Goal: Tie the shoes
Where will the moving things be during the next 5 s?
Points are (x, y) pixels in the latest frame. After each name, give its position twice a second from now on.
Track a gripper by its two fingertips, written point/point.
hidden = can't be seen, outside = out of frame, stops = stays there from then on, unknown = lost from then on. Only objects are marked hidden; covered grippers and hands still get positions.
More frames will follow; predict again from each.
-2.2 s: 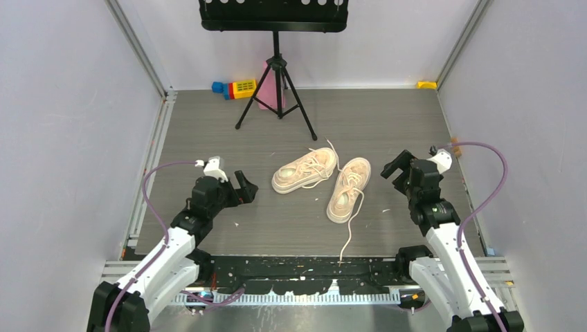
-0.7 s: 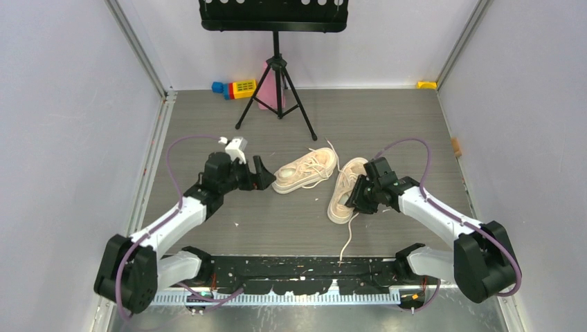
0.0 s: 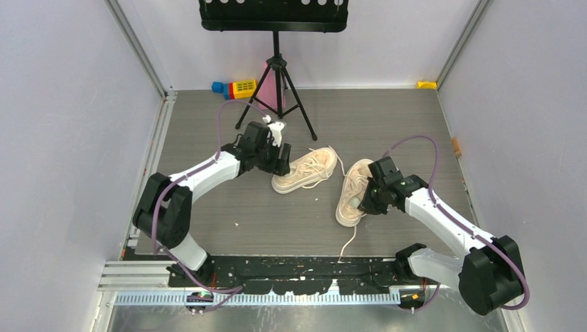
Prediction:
beige lace-up sneaker: (305, 170) (287, 168) (231, 161) (209, 175) stops
beige lace-up sneaker: (355, 193) (366, 176) (370, 149) (329, 163) (310, 157) (311, 145) (313, 145) (335, 154) (341, 169) (303, 185) (299, 191)
robot's left gripper: (275, 165)/(290, 171) (276, 169)/(277, 170) (209, 168)/(210, 167) (192, 179)/(211, 166) (246, 164)/(265, 164) (283, 157)/(296, 165) (295, 156)/(300, 160) (310, 171)/(310, 171) (294, 176)/(294, 176) (268, 179)/(268, 179) (268, 184)/(268, 184)
robot's right gripper: (360, 210)/(361, 210) (371, 196)/(371, 196) (381, 165)/(382, 165) (332, 189)/(332, 189) (322, 161)/(323, 161) (327, 163)/(328, 163) (328, 164)/(328, 164) (357, 164)/(358, 165) (347, 195)/(348, 195) (302, 194)/(317, 195) (341, 178)/(367, 186)

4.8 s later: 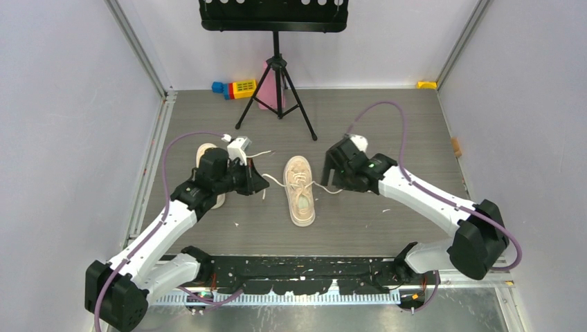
robot's left gripper: (268, 183)/(268, 183) (267, 187)/(268, 187) (268, 188)/(269, 188) (269, 189)/(270, 189) (286, 195)/(286, 195) (311, 187)/(311, 187) (324, 190)/(329, 193) (302, 183)/(312, 189) (307, 184)/(311, 192) (310, 187)/(313, 194) (306, 192)/(306, 193)
robot's right gripper: (324, 181)/(348, 186) (349, 178)/(368, 192) (344, 187)/(354, 196) (349, 188)/(349, 188) (349, 174)/(349, 174) (337, 163)/(337, 163) (332, 162)/(332, 162) (334, 161)/(334, 161) (339, 177)/(339, 177) stops

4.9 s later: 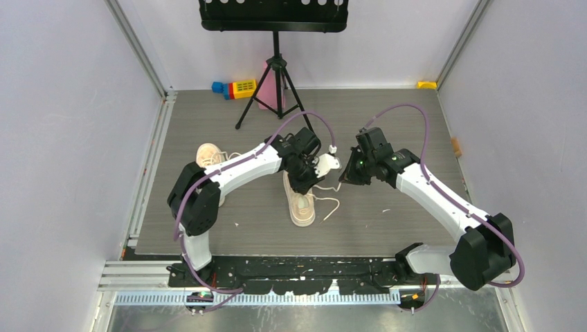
robot's left gripper: (306, 191)/(306, 193) (304, 184)/(304, 185) (301, 179)/(303, 182) (303, 175)/(309, 186) (310, 184)/(313, 192) (311, 189)/(311, 189) (308, 179)/(308, 180) stops
robot's right gripper: (341, 180)/(341, 180) (338, 181)/(338, 181) (322, 188)/(322, 188) (331, 183)/(331, 183) (336, 183)/(336, 183) (334, 184)/(334, 184) (313, 190)/(313, 190) (304, 189)/(304, 189) (303, 188)/(303, 188) (299, 192)/(299, 192) (306, 186)/(306, 186)

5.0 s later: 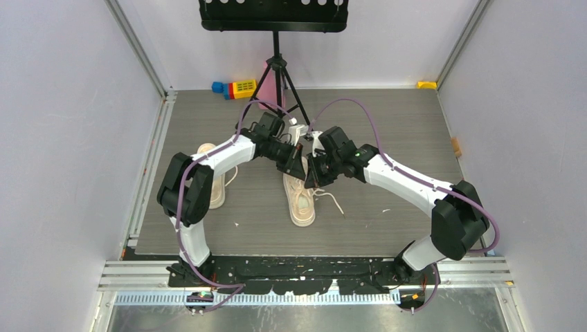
robot's left gripper: (306, 178)/(307, 178) (307, 179)/(307, 179) (305, 177)/(305, 178) (305, 179)/(305, 179) (303, 183)/(303, 183) (303, 190)/(303, 190) (304, 194)/(305, 195) (301, 193)/(303, 195) (296, 184)/(303, 188) (299, 176)/(307, 181) (293, 179)/(303, 184)
robot's right gripper: (306, 187)/(306, 187) (300, 192)/(300, 192) (296, 199)/(296, 199) (301, 194)/(303, 194) (302, 184)/(312, 183) (312, 171)/(321, 173) (304, 182)/(313, 184) (308, 183)/(310, 184) (309, 179)/(309, 179) (305, 176)/(314, 178) (304, 176)/(304, 176)

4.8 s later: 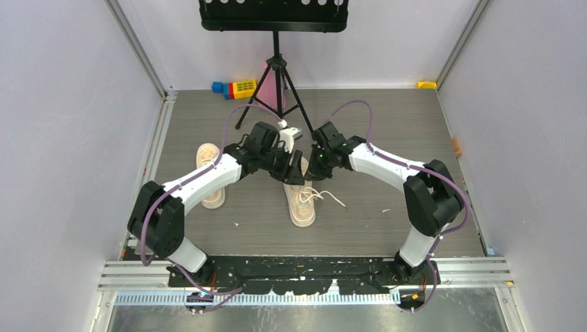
robot's left gripper: (296, 178)/(305, 183) (295, 175)/(306, 180) (303, 171)/(304, 172) (284, 170)/(285, 170) (272, 169)/(272, 169) (259, 171)/(260, 171) (241, 179)/(241, 179) (229, 190)/(229, 190) (230, 197)/(242, 196) (257, 187)/(273, 194) (267, 193)/(278, 200)
robot's right gripper: (305, 179)/(306, 179) (298, 163)/(298, 163) (298, 160)/(304, 162) (328, 163)/(343, 175) (320, 183)/(329, 196) (314, 193)/(315, 194) (345, 176)/(345, 176) (349, 185)/(349, 185) (342, 187)/(352, 189) (335, 183)/(350, 184) (334, 182)/(348, 184)

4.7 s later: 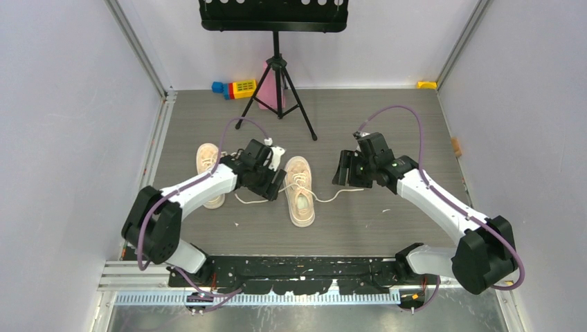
robot's left gripper: (261, 188)/(276, 197) (271, 193)/(280, 199) (283, 193)/(284, 194) (282, 189)/(286, 192) (284, 193)/(286, 194) (283, 185)/(283, 186) (291, 180)/(292, 180) (294, 180)/(294, 180) (295, 179)/(295, 180) (290, 178)/(299, 185) (293, 180)/(302, 186)
robot's right gripper: (334, 182)/(349, 183) (334, 183)/(347, 184) (335, 183)/(345, 184) (332, 182)/(342, 184) (331, 182)/(341, 184) (326, 181)/(335, 182) (298, 178)/(307, 177) (293, 176)/(301, 175) (296, 176)/(297, 175) stops

